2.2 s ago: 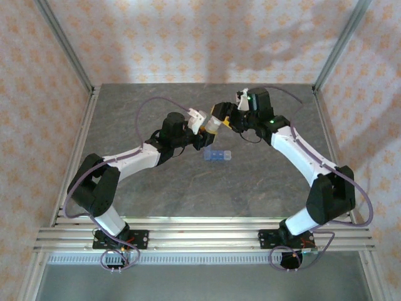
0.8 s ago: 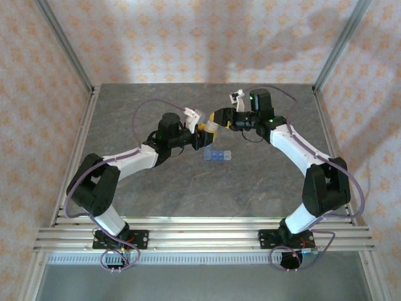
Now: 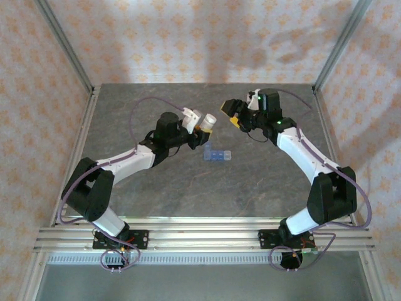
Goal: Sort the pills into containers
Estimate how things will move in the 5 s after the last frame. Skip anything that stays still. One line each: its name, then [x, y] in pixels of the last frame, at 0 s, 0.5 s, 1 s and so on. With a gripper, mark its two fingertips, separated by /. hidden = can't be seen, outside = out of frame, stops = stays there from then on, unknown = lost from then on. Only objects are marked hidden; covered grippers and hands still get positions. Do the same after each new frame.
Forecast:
robot's right gripper: [222, 109]/[230, 119] [210, 112]/[220, 121] [210, 115]/[217, 121] [211, 116]/[216, 119] [211, 114]/[218, 117] [219, 111]/[228, 119] [213, 113]/[223, 122] [208, 116]/[215, 122] [209, 117]/[213, 120] [208, 116]/[214, 119] [214, 110]/[224, 117]

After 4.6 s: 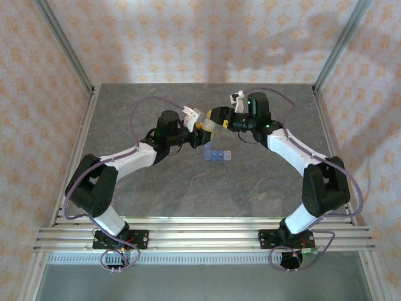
robot's right gripper: [208, 116]/[216, 120] [215, 109]/[225, 117] [207, 115]/[216, 124] [209, 117]/[214, 121] [209, 119]/[214, 121] [213, 111]/[223, 116] [216, 108]/[226, 117] [208, 114]/[217, 122] [209, 116]/[215, 120] [210, 117]/[214, 119] [210, 112]/[219, 118]

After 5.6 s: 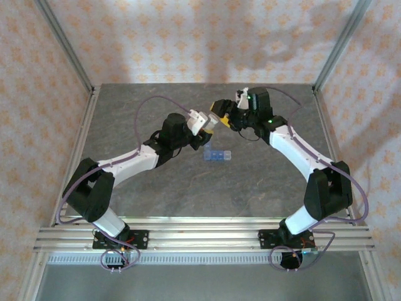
white bottle cap: [213, 119] [212, 122] [212, 123] [214, 125] [221, 127] [236, 131] stops
robot's left gripper: [205, 125]/[211, 131] [205, 125]/[211, 131] [206, 126]/[212, 132] [211, 128]/[216, 134] [211, 129]/[216, 135] [207, 127]/[213, 133] [201, 130]/[207, 135] stops
robot's right gripper: [211, 110]/[220, 118] [208, 115]/[214, 121] [210, 115]/[214, 118] [213, 118]/[216, 118] [218, 112]/[226, 117] [226, 115]/[236, 122] [231, 123]/[241, 131] [236, 124]/[244, 127] [230, 127]/[238, 128] [231, 132]/[236, 132] [233, 132]/[233, 132]

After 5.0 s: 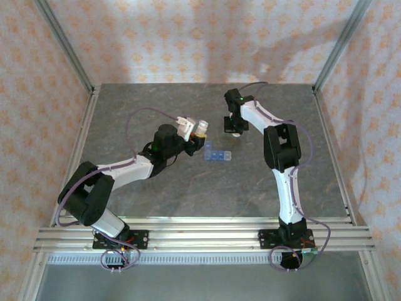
white bottle cap: [236, 132] [225, 128] [223, 120] [223, 120] [223, 123] [224, 125] stops
robot's right gripper: [233, 132]/[233, 132] [222, 126]/[222, 126] [223, 117]/[223, 117] [224, 117]/[224, 117] [224, 121]/[224, 121] [224, 122]/[225, 125] [225, 119]/[225, 125] [226, 119]/[227, 128] [229, 121]/[237, 129] [220, 122]/[232, 126] [220, 126]/[231, 128]

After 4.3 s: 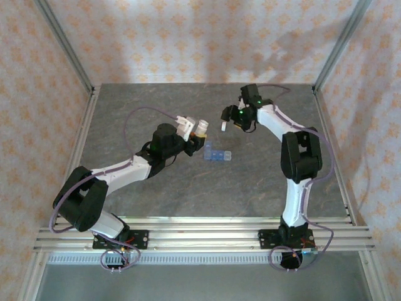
white pill bottle: [199, 134] [197, 134] [194, 133] [193, 133] [193, 133] [194, 133] [195, 134] [193, 135] [192, 138] [191, 140] [191, 142]
robot's left gripper: [198, 130]/[205, 135] [193, 129]/[200, 133] [191, 129]/[198, 134] [191, 129]/[198, 134] [191, 129]/[198, 134] [193, 129]/[200, 134] [193, 129]/[200, 134] [192, 131]/[199, 136] [189, 136]/[196, 141] stops
robot's right gripper: [224, 119]/[235, 125] [221, 127]/[232, 130] [222, 128]/[227, 129] [224, 131]/[226, 132] [220, 126]/[222, 128] [222, 128]/[226, 132] [225, 129]/[233, 138] [228, 129]/[238, 136] [219, 139]/[229, 144] [217, 144]/[227, 149] [217, 149]/[226, 155]

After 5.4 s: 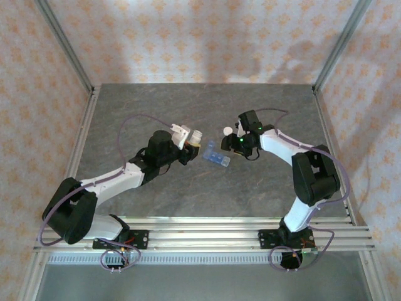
white pill bottle: [193, 144] [195, 150] [197, 152] stops
robot's left gripper: [192, 141]/[199, 145] [194, 149]/[200, 154] [196, 153]/[202, 157] [196, 157]/[202, 161] stops
robot's right gripper: [223, 148]/[234, 151] [223, 154]/[235, 155] [222, 157]/[233, 158] stops

